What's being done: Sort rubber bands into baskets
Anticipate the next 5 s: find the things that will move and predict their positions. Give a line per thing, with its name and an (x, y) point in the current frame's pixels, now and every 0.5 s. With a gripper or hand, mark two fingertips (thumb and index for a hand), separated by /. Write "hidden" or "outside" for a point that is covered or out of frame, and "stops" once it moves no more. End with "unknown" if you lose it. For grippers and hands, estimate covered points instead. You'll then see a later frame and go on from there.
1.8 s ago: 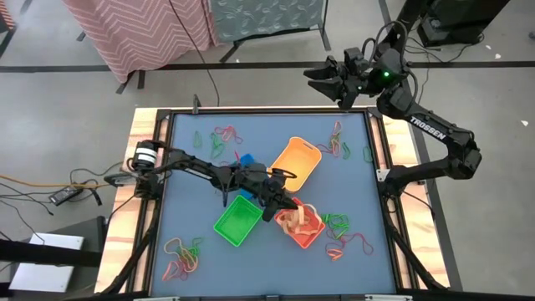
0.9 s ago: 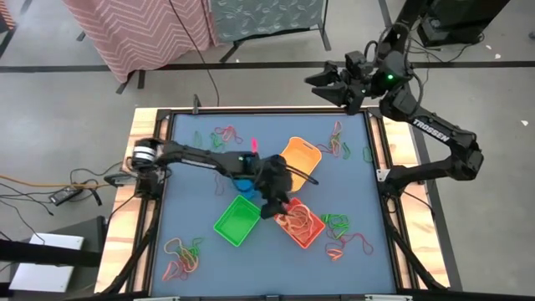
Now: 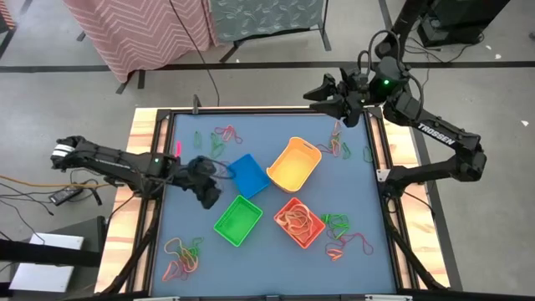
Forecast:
thin red rubber band: (220, 184) (220, 184) (220, 184) (220, 184) (216, 179) (223, 172) (237, 168) (245, 173) hidden hidden (247, 171)
robot's left gripper: (217, 181)/(223, 188) (211, 175)/(219, 179) (213, 177)/(222, 181) (216, 177)/(218, 178) (207, 170)/(207, 170) (214, 156)/(214, 156) (241, 156)/(241, 156) (243, 167)/(243, 167) (239, 169)/(242, 172) (241, 147)/(248, 154) (231, 127)/(237, 132)
robot's right gripper: (310, 105)/(304, 96) (305, 105)/(300, 96) (304, 107)/(299, 98) (304, 108)/(299, 98) (304, 109)/(299, 99) (305, 108)/(300, 98) (305, 108)/(300, 98) (305, 108)/(300, 98) (305, 108)/(300, 98) (304, 108)/(300, 99) (328, 102)/(339, 98)

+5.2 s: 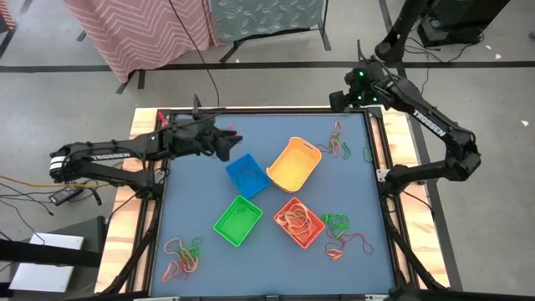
thin red rubber band: (327, 148) (327, 148) (327, 148) (327, 148) (327, 148) (327, 148) (327, 148) (327, 148) (327, 148) (325, 145) (318, 139)
robot's left gripper: (238, 134)/(243, 139) (244, 142)/(247, 147) stops
robot's right gripper: (331, 101)/(342, 98) (331, 113)/(342, 111) (334, 136)/(345, 135) (329, 131)/(338, 132) (327, 133)/(336, 135) (325, 139)/(335, 140) (323, 135)/(332, 137) (321, 139)/(330, 141) (323, 139)/(326, 140) (323, 134)/(324, 134) (328, 115)/(328, 115)

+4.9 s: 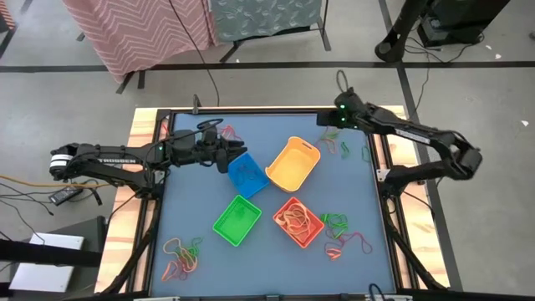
thin red rubber band: (322, 138) (304, 142) (285, 146) (261, 167) (251, 178) (247, 180) stops
robot's left gripper: (244, 143)/(247, 148) (243, 142)/(247, 147) (241, 135)/(245, 139) (241, 130)/(245, 135) stops
robot's right gripper: (327, 117)/(327, 117) (325, 108)/(325, 108) (290, 133)/(290, 133) (262, 155)/(262, 155) (249, 170)/(249, 170) (242, 175)/(242, 175) (244, 184)/(245, 177) (308, 201)/(308, 192) (354, 238)/(357, 227) (359, 242)/(362, 231) (359, 238)/(360, 232)

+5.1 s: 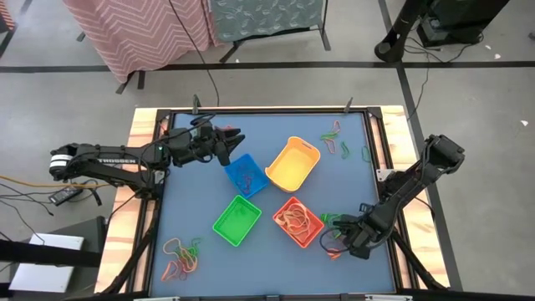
thin red rubber band: (359, 242) (354, 238) (309, 213) (263, 184) (249, 176) (246, 177) stops
robot's left gripper: (241, 130)/(245, 135) (241, 130)/(245, 135) (241, 126)/(243, 132) (240, 126)/(239, 133) (240, 125)/(240, 132) (240, 125)/(240, 132) (240, 125)/(240, 133) (249, 128)/(250, 134) (253, 103)/(258, 110) (237, 118)/(240, 126) (233, 126)/(234, 134)
robot's right gripper: (360, 236)/(360, 234) (366, 240)/(366, 240) (314, 212)/(314, 212) (262, 181)/(262, 181) (246, 176)/(247, 175) (242, 184)/(245, 174) (254, 177)/(256, 164) (296, 151)/(299, 138) (320, 154)/(325, 144) (305, 166)/(308, 157) (282, 159)/(286, 152)

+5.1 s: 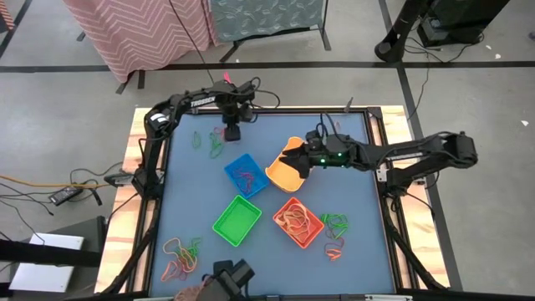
human hand: (201, 296)/(209, 280) (203, 297)/(211, 280) (210, 295)/(221, 278) (212, 296)/(223, 278) outside outside outside outside (211, 299)/(220, 283) (209, 297)/(218, 281) (213, 298)/(221, 285)
robot's left gripper: (232, 127)/(233, 135) (230, 129)/(229, 138) (239, 129)/(237, 137) (241, 130)/(240, 136) (244, 129)/(244, 129) (250, 117)/(250, 117) (249, 153)/(249, 153) (241, 130)/(241, 131) (243, 127)/(243, 135) (240, 129)/(240, 138) (240, 133)/(240, 140)
robot's right gripper: (279, 158)/(282, 153) (276, 165)/(278, 159) (276, 168)/(278, 162) (276, 170)/(278, 164) (276, 165)/(277, 158) (286, 135)/(286, 127) (288, 137)/(287, 130) (287, 137)/(287, 130) (285, 143)/(285, 136) (284, 152)/(283, 145) (283, 158)/(283, 150)

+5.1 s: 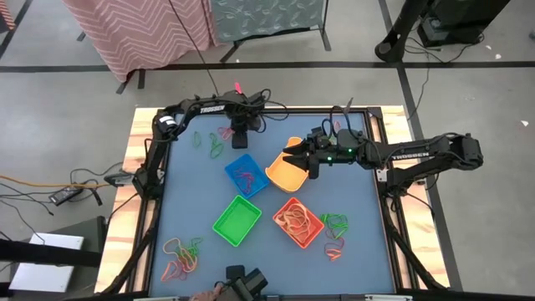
thin red rubber band: (232, 135) (232, 130) (241, 162) (245, 173) stops
robot's left gripper: (240, 135)/(240, 139) (253, 116)/(253, 116) (257, 144)/(257, 144) (253, 163)/(253, 163) (250, 169)/(250, 169) (244, 168)/(248, 176) (246, 130)/(251, 142) (243, 137)/(247, 143) (243, 132)/(247, 139) stops
robot's right gripper: (283, 158)/(283, 150) (284, 152)/(283, 145) (301, 133)/(295, 125) (311, 136)/(302, 127) (311, 134)/(302, 126) (309, 129)/(302, 120) (298, 142)/(293, 136) (307, 183)/(309, 178) (343, 230)/(355, 228) (339, 246)/(351, 245) (339, 244)/(350, 243)

